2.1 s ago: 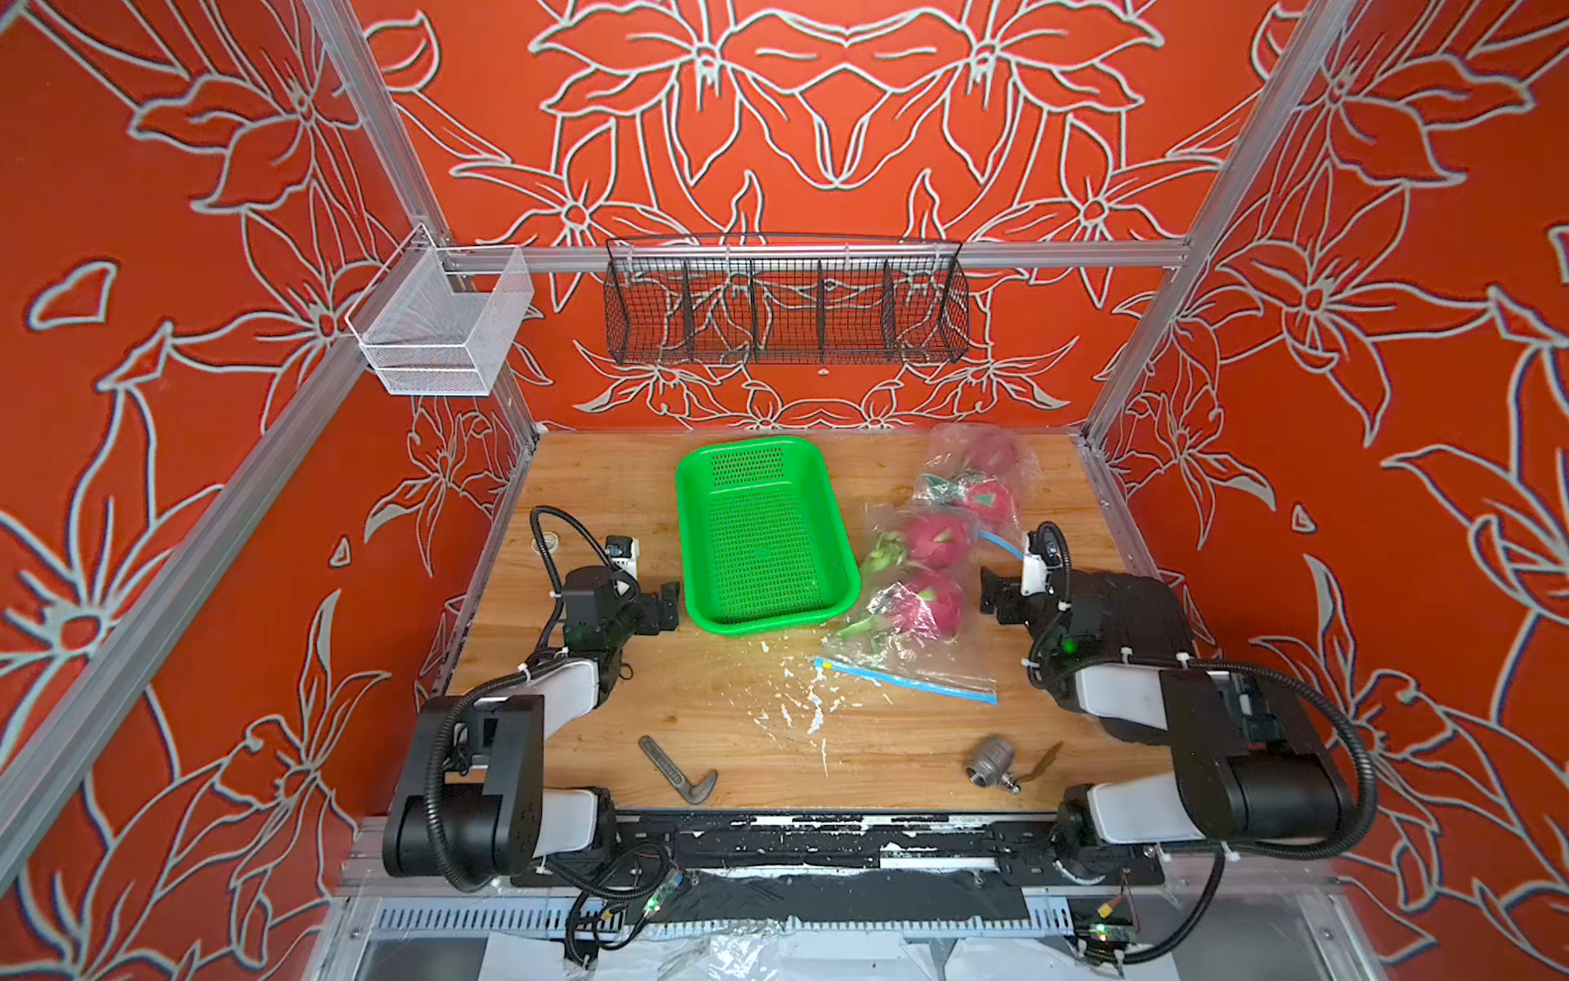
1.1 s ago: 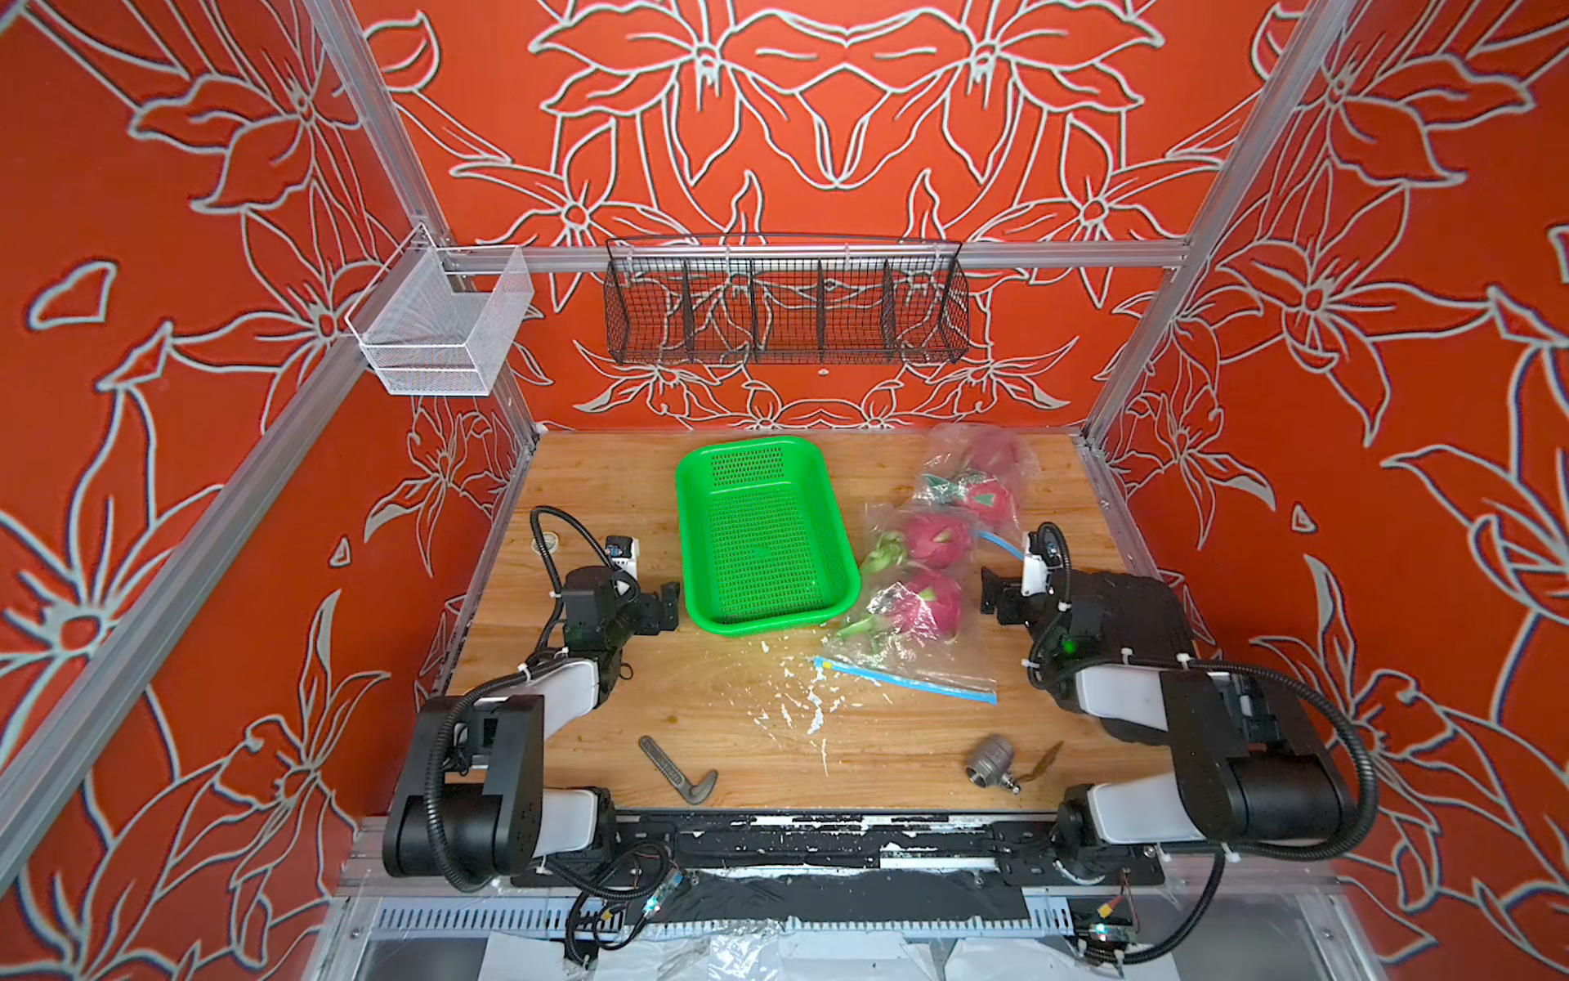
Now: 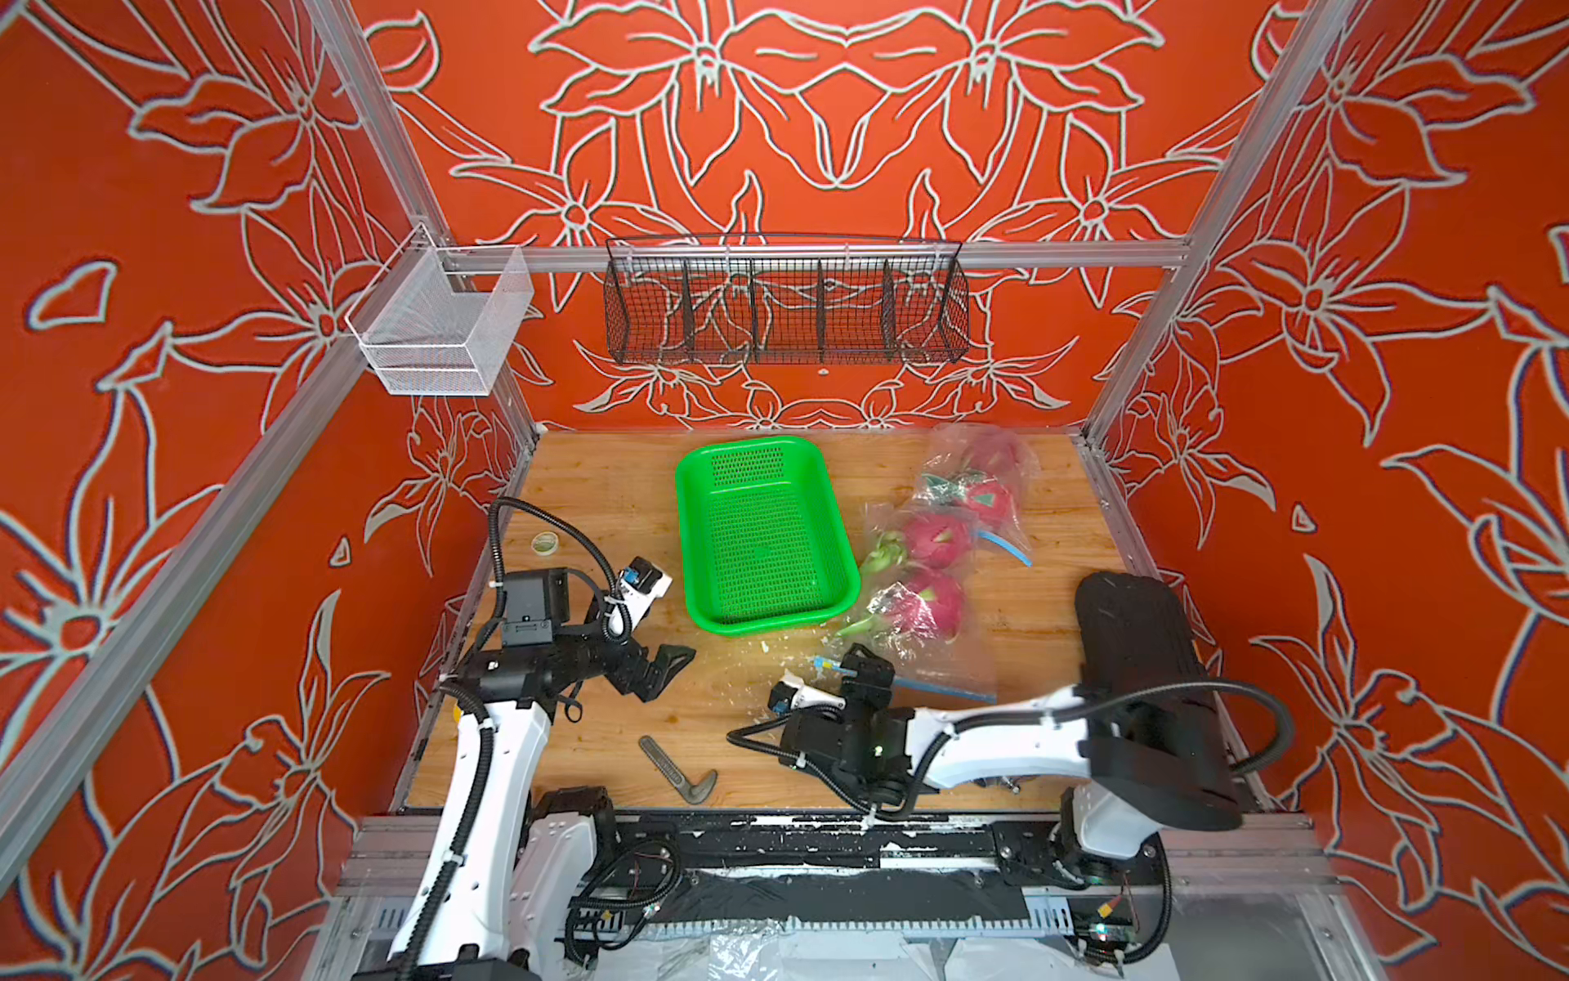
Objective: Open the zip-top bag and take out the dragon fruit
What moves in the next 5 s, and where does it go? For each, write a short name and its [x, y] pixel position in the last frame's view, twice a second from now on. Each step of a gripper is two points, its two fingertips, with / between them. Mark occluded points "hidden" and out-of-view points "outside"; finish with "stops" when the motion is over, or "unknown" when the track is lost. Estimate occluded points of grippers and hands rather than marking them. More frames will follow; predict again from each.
clear zip-top bag with blue seal: [912, 603] [912, 603] [902, 594] [917, 613] [939, 670] [880, 704] [801, 694] [792, 643] [793, 650] [782, 650] [773, 648]
pink dragon fruit: [917, 608] [922, 603] [922, 606] [927, 633] [946, 687] [885, 719] [821, 688] [811, 635] [814, 656] [799, 662] [790, 658]
pink dragon fruit: [927, 540] [927, 540] [912, 554] [910, 591] [900, 650] [829, 701] [741, 730] [743, 674] [744, 672] [733, 672] [722, 677]
left gripper: [679, 672]/[696, 650] [684, 677]/[701, 660] [706, 694]/[723, 679] [740, 721]/[755, 711] [718, 684]/[731, 672] [733, 706]/[748, 697] [751, 691]/[766, 681] [767, 640]/[782, 628] [762, 610]/[775, 601] [743, 606]/[755, 598] [745, 624]/[757, 614]
right gripper: [728, 738]/[743, 728] [738, 682]/[755, 677] [782, 640]/[799, 635] [860, 616]/[875, 608] [887, 618]/[900, 613] [811, 650]/[824, 643] [786, 625]/[796, 616] [775, 579]/[784, 571] [787, 609]/[794, 596] [809, 633]/[814, 576] [793, 612]/[800, 602]

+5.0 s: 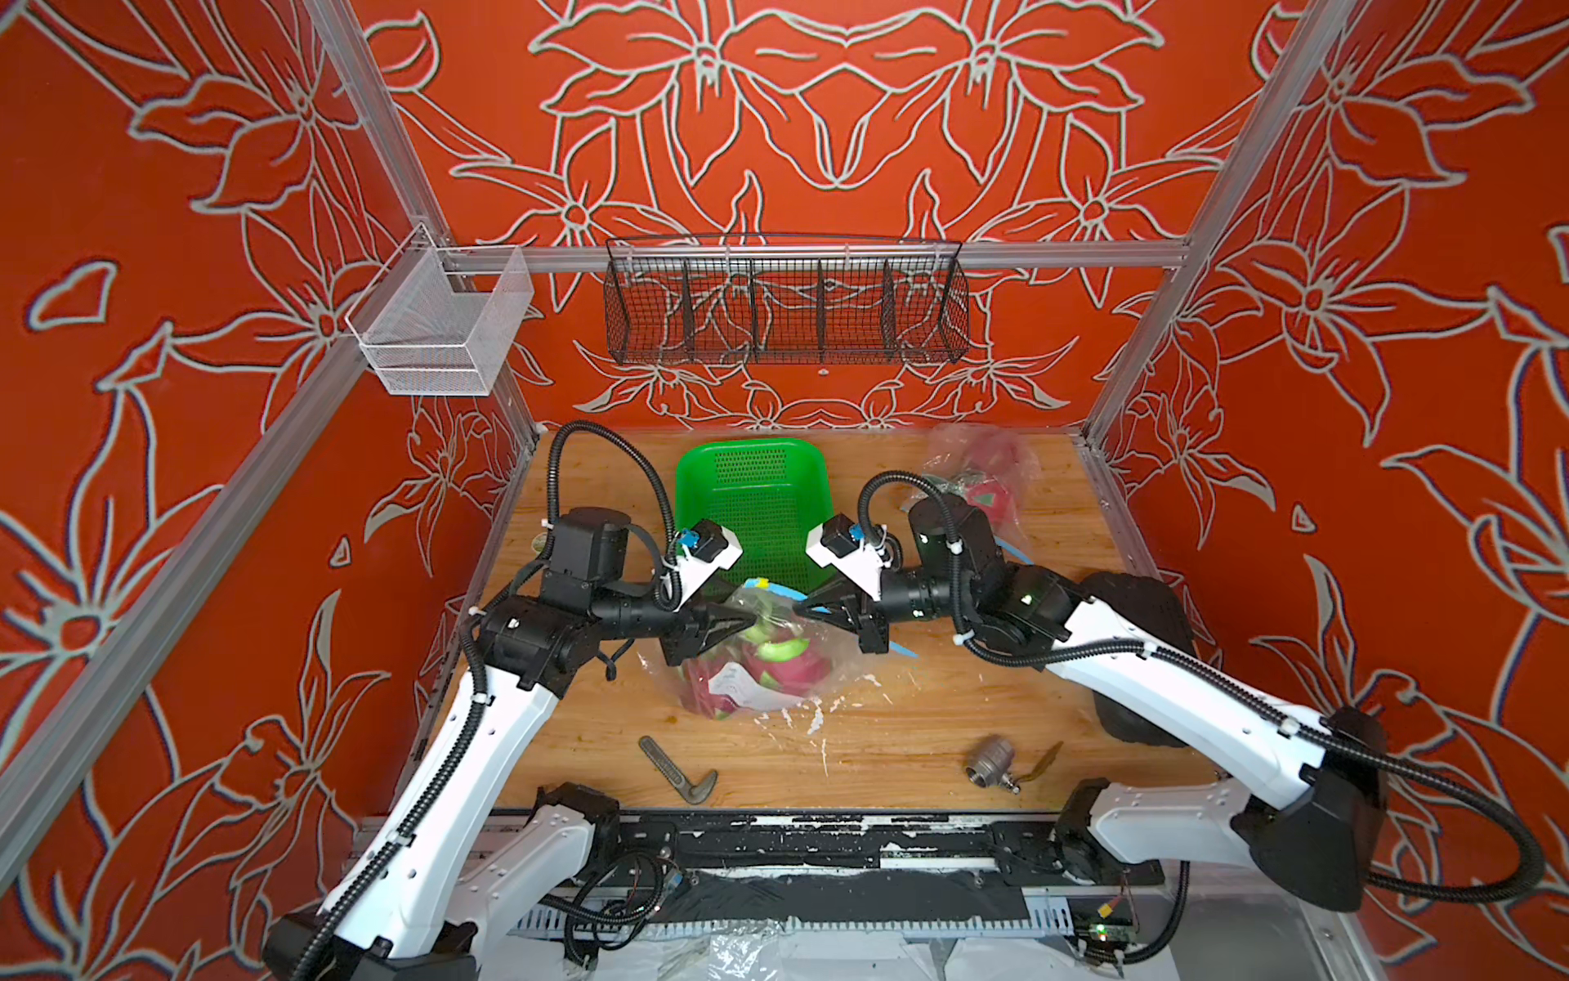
left gripper: [745, 625]/[758, 616] [750, 622]/[764, 613] [750, 584]/[762, 574] [750, 584]/[762, 574] [753, 588]/[765, 581] [758, 596]/[770, 589] [759, 597]/[771, 590] [764, 591]/[777, 583] [761, 584]/[774, 577] [754, 576]/[767, 569] [731, 562]/[742, 555]
right gripper: [792, 611]/[799, 603] [790, 603]/[799, 589] [784, 611]/[797, 571] [754, 584]/[764, 569] [755, 582]/[764, 574] [771, 588]/[778, 578] [777, 583]/[784, 573] stops

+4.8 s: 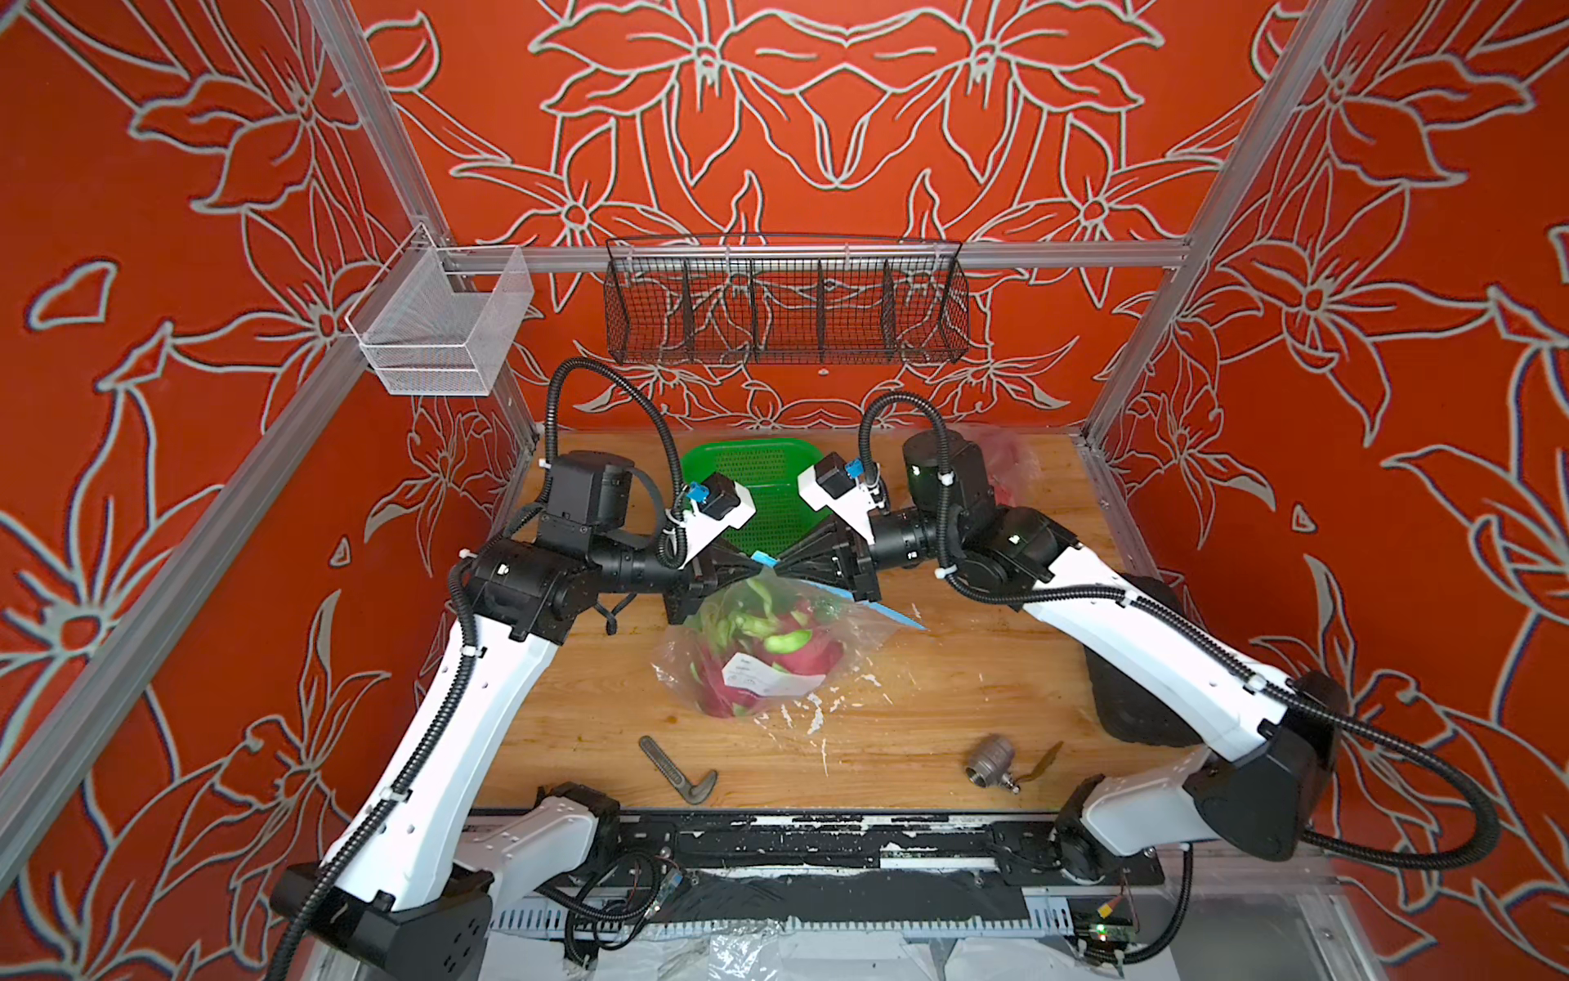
clear zip-top bag with blue seal: [772, 638] [760, 623] [707, 600] [650, 550] [675, 520] [735, 519] [739, 521] [667, 532] [711, 615] [716, 748] [719, 720]
pink dragon fruit: [797, 643] [775, 638] [719, 617] [655, 567] [680, 535] [745, 530] [749, 536] [686, 532] [714, 622] [718, 721] [724, 705]
pink dragon fruit: [726, 670] [721, 662] [668, 643] [605, 588] [634, 563] [706, 569] [713, 568] [637, 571] [669, 627] [652, 694] [666, 657]
green plastic basket: [758, 532] [758, 532] [758, 532] [758, 532] [794, 525] [840, 515] [848, 513] stops
left gripper: [748, 574]/[760, 567] [711, 549]/[721, 542] [641, 532]/[651, 517] [598, 491]/[607, 474] [635, 459]/[642, 443] [685, 451]/[693, 437] [676, 457]/[683, 442] [659, 486]/[669, 471] [711, 601]/[723, 589] [713, 672]/[731, 660] [696, 690]/[711, 675]
right gripper: [772, 571]/[780, 564] [792, 581]/[799, 571] [780, 576]/[787, 568] [720, 542]/[728, 534] [746, 500]/[754, 493] [816, 492]/[824, 484] [834, 516]/[841, 509] [833, 567]/[856, 540] [808, 592]/[830, 573] [819, 638]/[841, 613] [817, 664]/[839, 638]

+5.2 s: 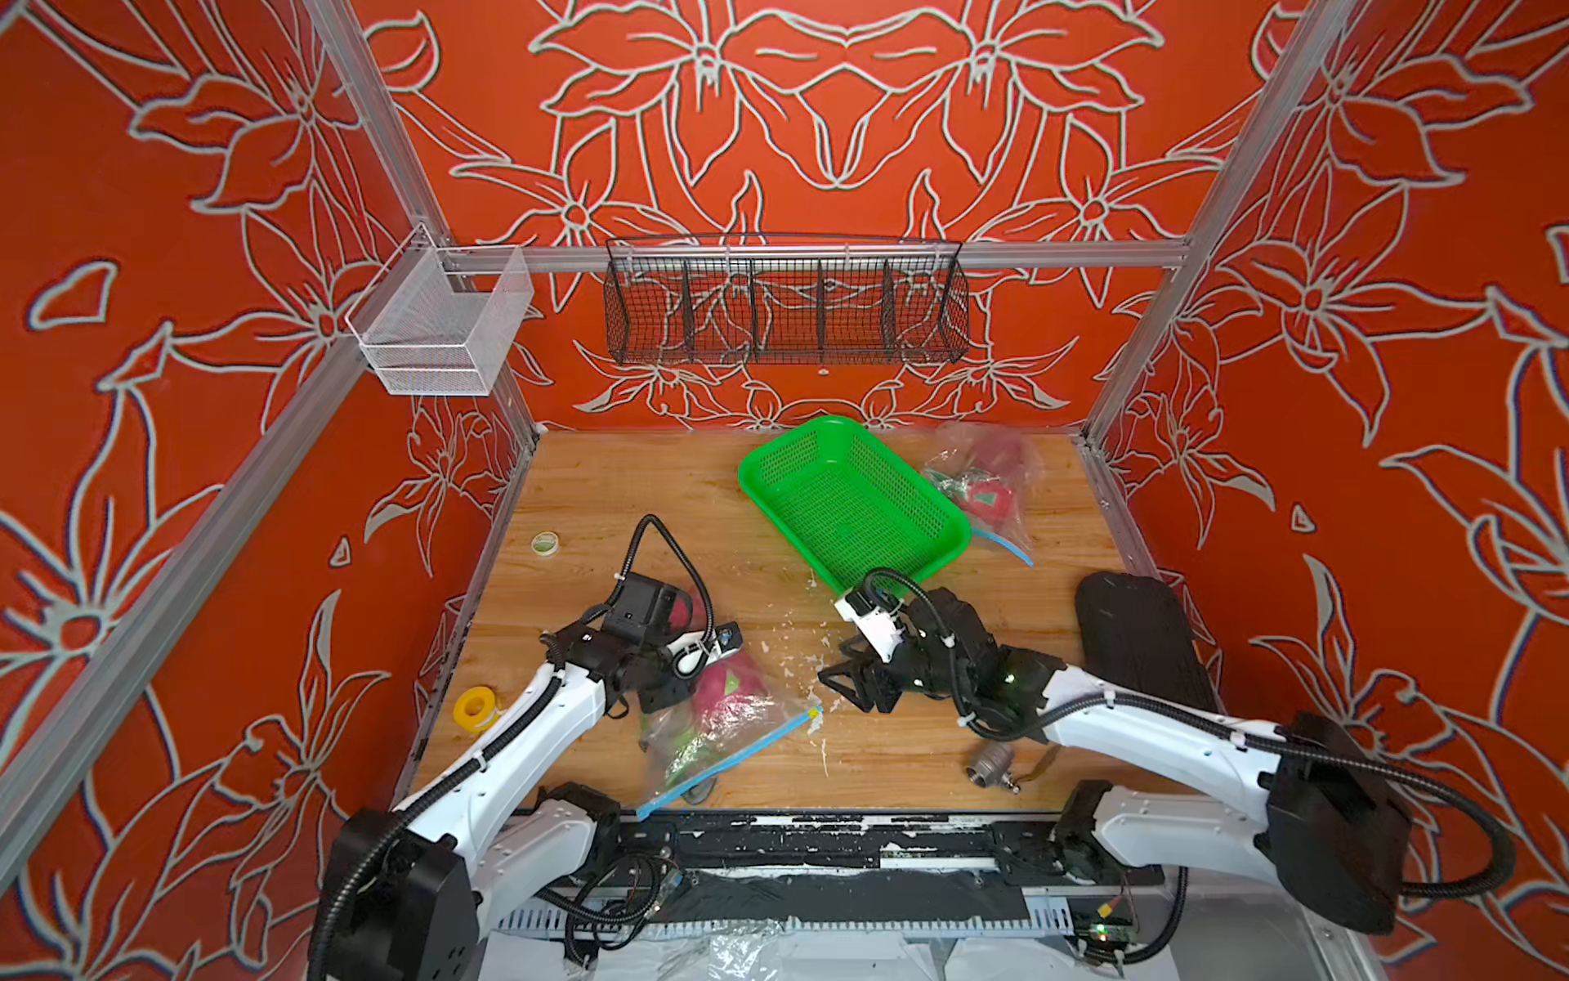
clear zip-top bag with blue seal: [721, 709] [721, 699] [721, 689] [705, 682] [690, 661] [683, 657] [683, 652] [684, 644] [675, 642] stops
pink dragon fruit: [726, 699] [721, 683] [716, 667] [706, 668] [705, 649] [701, 647] [698, 644] [694, 643] [684, 648] stops
pink dragon fruit: [672, 643] [672, 638] [672, 633] [668, 620] [654, 610] [650, 606] [650, 606] [648, 608] [641, 611] [643, 618] [636, 600]
left gripper: [689, 697]/[704, 682] [702, 689]/[717, 676] [716, 682]/[731, 670] [707, 683]/[719, 671] [691, 660]/[703, 645] [689, 660]/[701, 645] [682, 654]/[694, 639] [655, 631]/[667, 617] [641, 620]/[654, 606] [660, 635]/[675, 622] [638, 622]/[652, 608]
right gripper: [816, 674]/[838, 647] [788, 697]/[808, 672] [760, 719]/[777, 697] [744, 701]/[760, 682] [726, 679]/[742, 664] [707, 699]/[733, 670] [706, 671]/[718, 664] [720, 686]/[733, 676] [742, 724]/[758, 707] [713, 725]/[732, 708] [682, 691]/[696, 676]

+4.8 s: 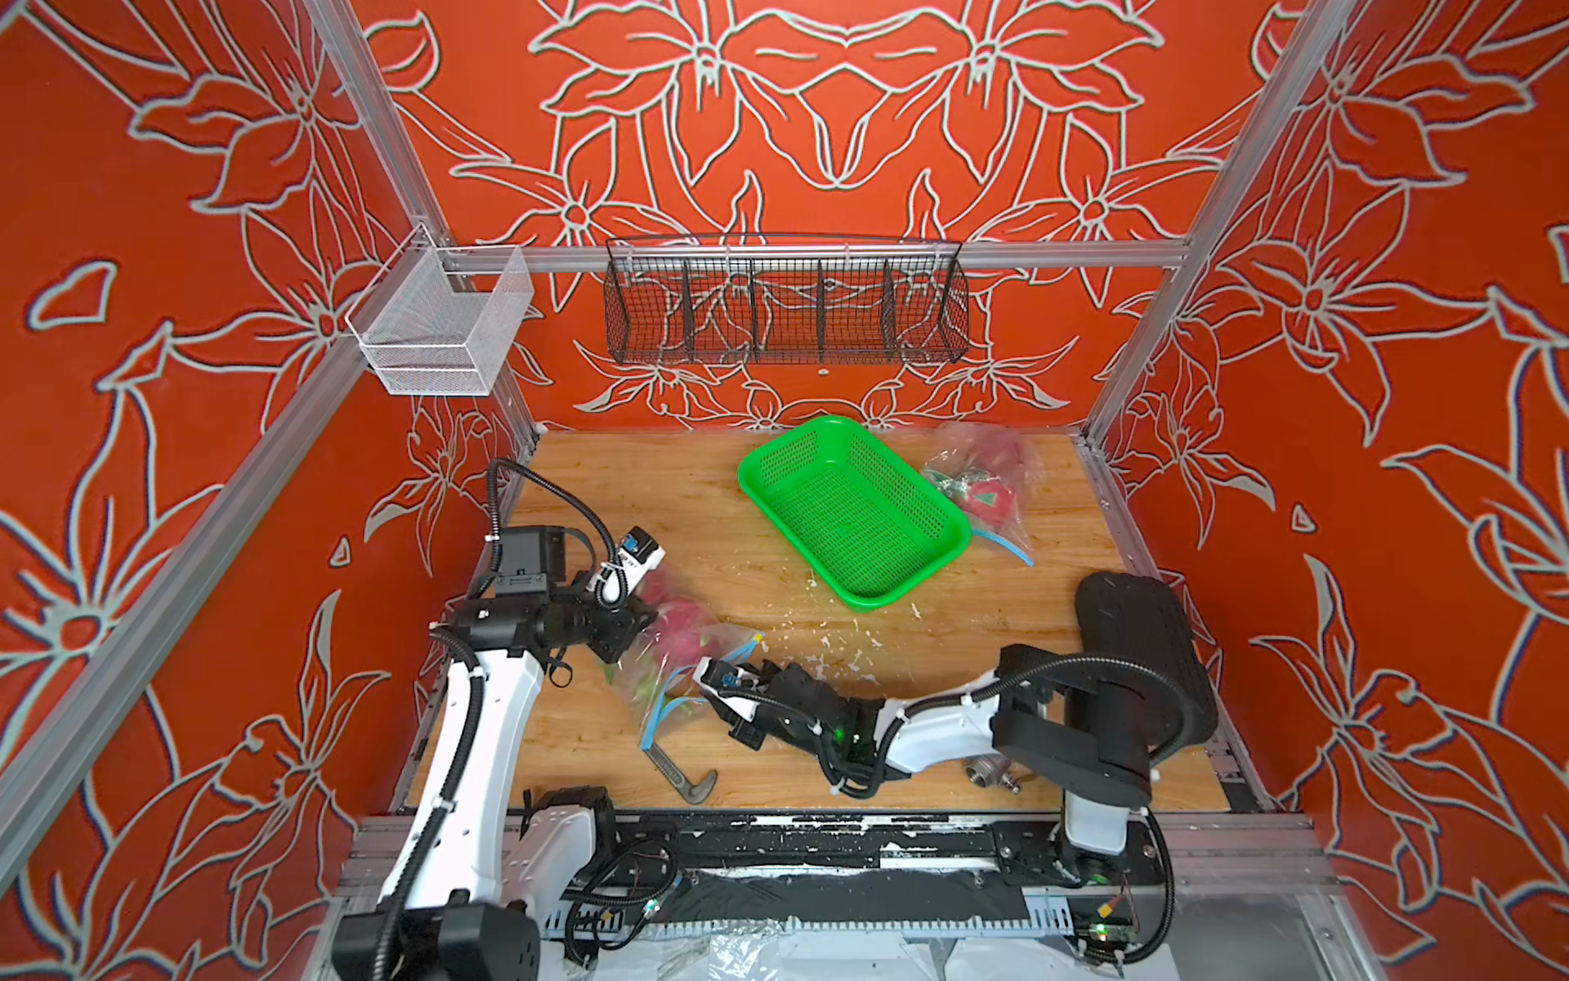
clear zip-top bag with blue seal: [674, 657] [666, 648] [663, 641] [658, 638] [667, 633] [675, 635] [677, 638] [681, 638] [698, 631] stops
pink dragon fruit: [677, 650] [675, 642] [674, 640] [672, 642] [686, 647] [704, 657] [720, 684] [792, 721] [843, 565] [841, 490] [836, 501]
pink dragon fruit: [637, 606] [635, 594] [637, 587] [639, 584] [640, 579] [640, 578] [640, 574] [647, 569] [657, 563] stops
left gripper: [642, 628]/[657, 613] [633, 614]/[645, 602] [632, 605]/[644, 593] [631, 603]/[643, 591] [625, 608]/[638, 596] [623, 614]/[633, 601] [620, 613]/[632, 601] [625, 609]/[637, 596] [632, 602]/[645, 589] [631, 575]/[643, 561] [619, 564]/[632, 552]
right gripper: [699, 689]/[711, 679] [662, 693]/[680, 672] [627, 726]/[657, 686] [602, 747]/[638, 697] [632, 744]/[671, 701] [684, 727]/[712, 696] [730, 712]/[743, 683] [781, 695]/[791, 666] [824, 551]/[834, 515] [828, 480]/[838, 454] [829, 480]/[837, 455]

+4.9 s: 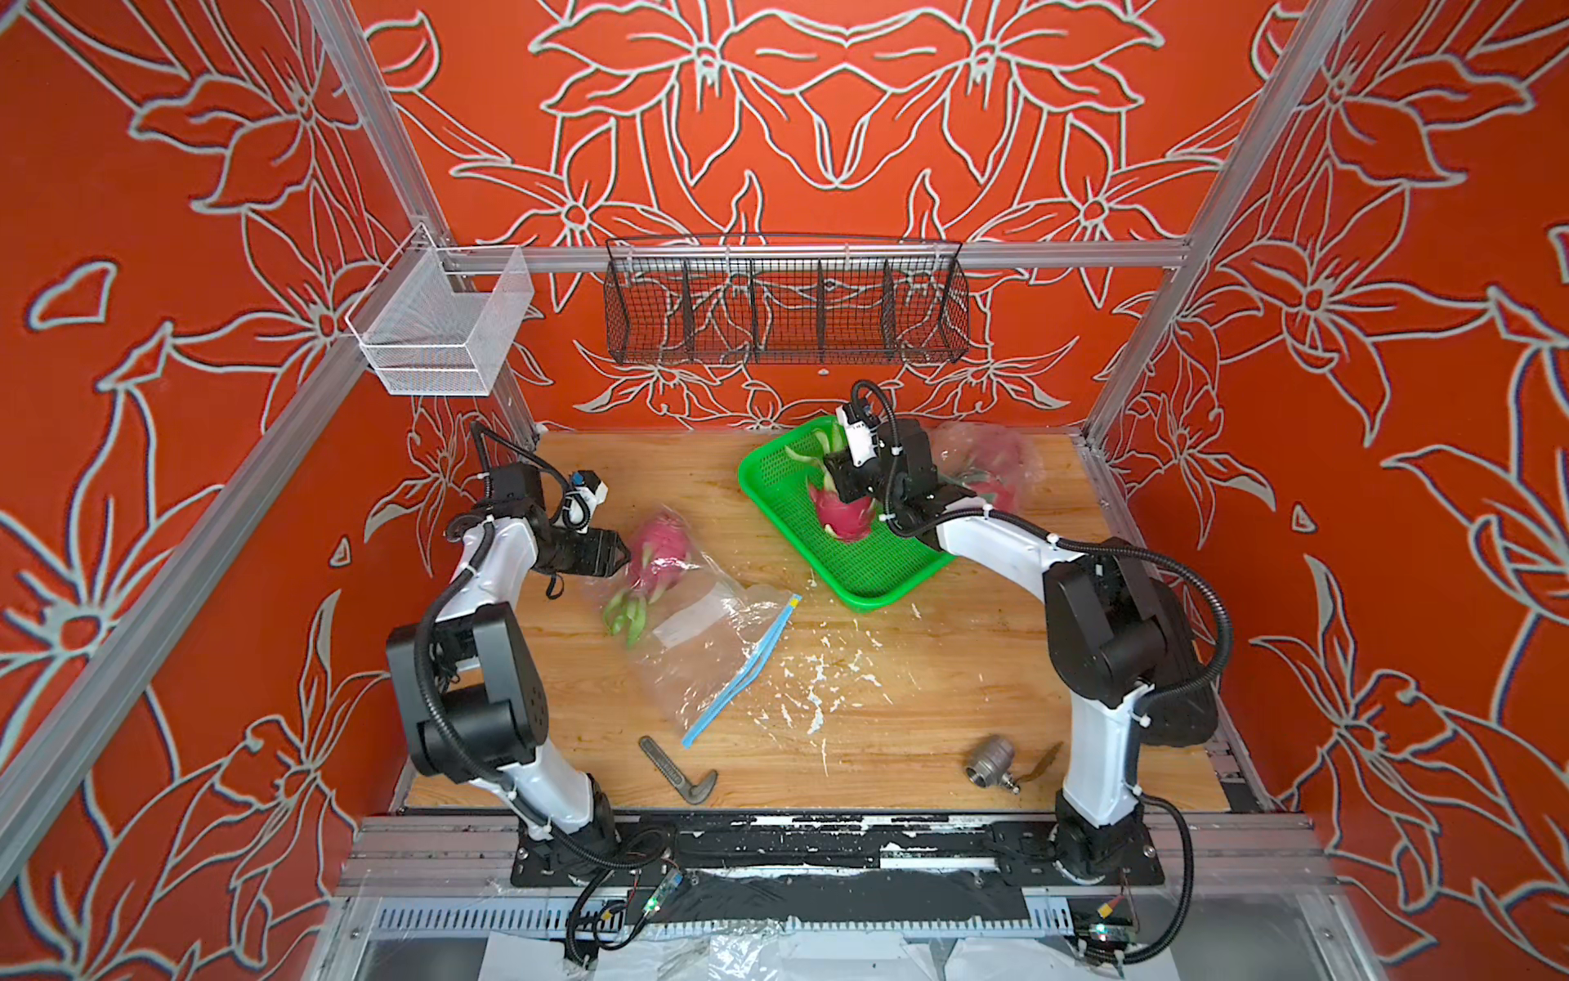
pink dragon fruit: [655, 559] [655, 559] [655, 559] [656, 561] [657, 562] [657, 562] [661, 564] [668, 568] [675, 571] stops
right gripper: [826, 478]/[836, 454] [848, 493]/[843, 461] [780, 689]/[794, 657] [746, 691]/[757, 664] [743, 693]/[752, 669] [744, 694]/[752, 670] [725, 682]/[731, 653] [702, 664]/[707, 627] [693, 649]/[699, 612] [694, 649]/[703, 610] [708, 655]/[713, 619]

